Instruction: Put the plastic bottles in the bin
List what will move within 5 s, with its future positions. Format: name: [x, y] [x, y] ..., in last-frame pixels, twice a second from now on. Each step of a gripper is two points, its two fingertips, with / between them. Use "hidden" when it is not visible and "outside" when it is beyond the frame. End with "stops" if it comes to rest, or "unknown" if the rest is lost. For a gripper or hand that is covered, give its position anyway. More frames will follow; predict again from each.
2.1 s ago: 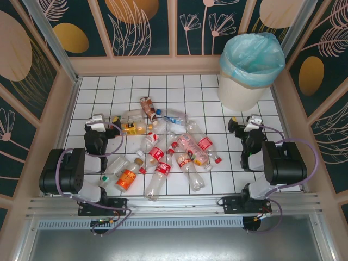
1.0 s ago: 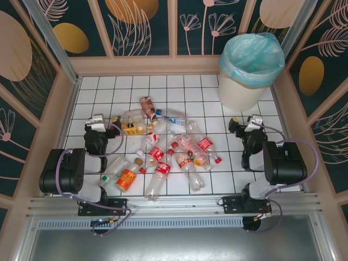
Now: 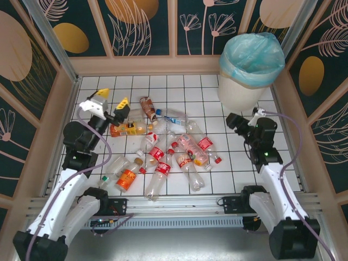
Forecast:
clear cola bottle with red label: [203, 141] [203, 141] [203, 141] [203, 141] [203, 141] [203, 141] [203, 141] [203, 141] [203, 138] [205, 137] [208, 136]
robot's left gripper: [109, 90]/[126, 97] [178, 119]/[184, 138] [189, 109]/[197, 129] [193, 109]/[200, 124] [203, 108]/[211, 116] [203, 111]/[212, 118] [201, 117]/[210, 123] [200, 117]/[209, 123] [199, 118]/[208, 123] [200, 118]/[208, 123] [198, 122]/[207, 126]
robot's right gripper: [230, 114]/[241, 120] [222, 141]/[231, 148] [222, 148]/[231, 157] [222, 152]/[227, 162] [221, 154]/[223, 163] [221, 154]/[223, 165] [219, 156]/[221, 168] [217, 151]/[218, 162] [217, 149]/[216, 163] [218, 149]/[217, 161] [219, 146]/[218, 157]

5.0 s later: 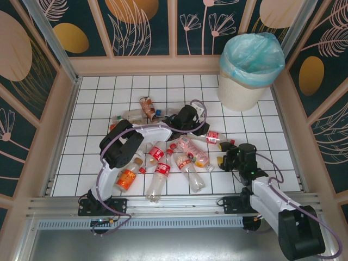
clear cola bottle with red label: [208, 136] [208, 136] [209, 136] [209, 136] [209, 135] [208, 134] [208, 135] [212, 130] [215, 125] [218, 109] [211, 82]
robot's left gripper: [198, 122]/[207, 126] [198, 122]/[207, 126] [197, 122]/[206, 127] [197, 122]/[206, 127] [197, 122]/[206, 127] [196, 123]/[205, 127] [196, 123]/[205, 127] [194, 125]/[203, 129] [194, 107]/[206, 113] [182, 83]/[197, 90] [150, 86]/[170, 91]
robot's right gripper: [219, 146]/[218, 157] [222, 143]/[222, 154] [231, 135]/[231, 147] [227, 135]/[228, 145] [228, 132]/[228, 140] [231, 132]/[232, 140] [229, 133]/[229, 139] [229, 134]/[229, 138] [240, 121]/[240, 125] [244, 101]/[247, 104] [233, 73]/[238, 75]

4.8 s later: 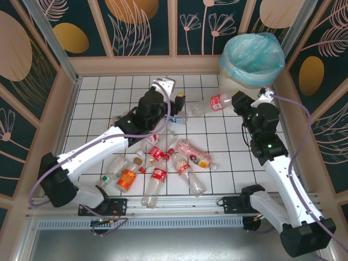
clear cola bottle with red label: [212, 104] [210, 50] [233, 35] [244, 39] [241, 52] hidden hidden hidden hidden hidden hidden
robot's left gripper: [164, 88]/[181, 94] [139, 94]/[160, 97] [145, 99]/[166, 103] [160, 104]/[179, 108] [162, 105]/[180, 109] [162, 106]/[180, 111] [151, 119]/[169, 121] [138, 151]/[154, 151] [137, 165]/[152, 166] [142, 169]/[156, 169] [145, 172]/[159, 172]
robot's right gripper: [237, 92]/[242, 94] [229, 32]/[236, 33] outside/[255, 1] [260, 12]/[268, 13] [241, 37]/[248, 37] [236, 36]/[251, 38] [209, 34]/[226, 34] [166, 118]/[176, 116] [167, 151]/[177, 149] [164, 158]/[172, 159] [161, 160]/[169, 160]

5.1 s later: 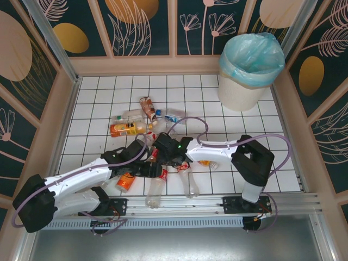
clear cola bottle with red label: [158, 182] [160, 179] [159, 178] [158, 177] [160, 178] [162, 173] [164, 149] [165, 135] hidden hidden hidden
robot's left gripper: [147, 171]/[160, 172] [150, 169]/[163, 170] [151, 169]/[164, 170] [151, 168]/[164, 169] [151, 168]/[164, 169] [153, 163]/[166, 165] [155, 130]/[170, 132] [127, 111]/[144, 111] [143, 104]/[161, 104] [166, 108]/[180, 110] [169, 108]/[184, 109]
robot's right gripper: [160, 159]/[168, 160] [162, 158]/[170, 159] [162, 156]/[171, 157] [162, 155]/[171, 157] [164, 153]/[169, 155] [166, 146]/[171, 148] [172, 131]/[177, 131] [178, 89]/[184, 89] [216, 43]/[224, 43] [258, 16]/[266, 18] [258, 9]/[265, 11]

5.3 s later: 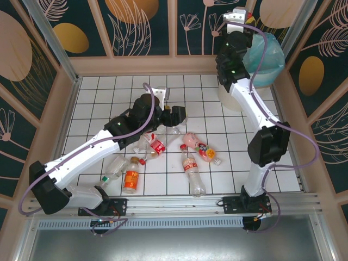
clear cola bottle with red label: [243, 41] [245, 51] hidden hidden hidden [246, 77] stops
robot's left gripper: [169, 108]/[184, 109] [169, 111]/[183, 112] [168, 111]/[182, 112] [167, 113]/[181, 114] [169, 110]/[184, 111] [168, 110]/[183, 111] [155, 129]/[169, 129] [151, 146]/[165, 145] [151, 147]/[165, 146] [149, 149]/[163, 148] [147, 149]/[162, 149]
robot's right gripper: [245, 18]/[251, 19] [249, 26]/[255, 27] [244, 26]/[257, 28] [244, 23]/[256, 25] [226, 30]/[239, 31] [187, 67]/[199, 66] [185, 114]/[194, 112] [181, 140]/[189, 138] [180, 144]/[188, 143] [180, 148]/[188, 146] [180, 150]/[188, 149]

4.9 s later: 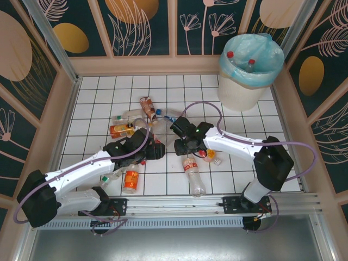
clear cola bottle with cream and red label: [192, 172] [192, 172] [193, 172] [198, 171] [195, 173] [186, 178] [182, 178] [182, 178] [181, 175] [181, 157] [181, 136]
pink labelled bottle: [201, 148] [201, 148] [201, 148] [201, 148] [201, 148] [201, 148] [204, 147] [208, 146] stops
robot's left gripper: [147, 149]/[162, 149] [146, 149]/[161, 148] [145, 151]/[159, 150] [143, 152]/[157, 151] [145, 153]/[159, 152] [145, 153]/[159, 152] [145, 153]/[159, 153] [145, 154]/[160, 154] [145, 153]/[160, 152] [145, 142]/[159, 141] [148, 114]/[164, 114]
robot's right gripper: [180, 150]/[188, 148] [180, 151]/[188, 149] [180, 153]/[188, 151] [178, 148]/[187, 146] [180, 150]/[189, 148] [181, 151]/[189, 149] [181, 153]/[188, 151] [180, 153]/[187, 151] [180, 151]/[185, 150] [177, 135]/[183, 134] [200, 61]/[207, 61]

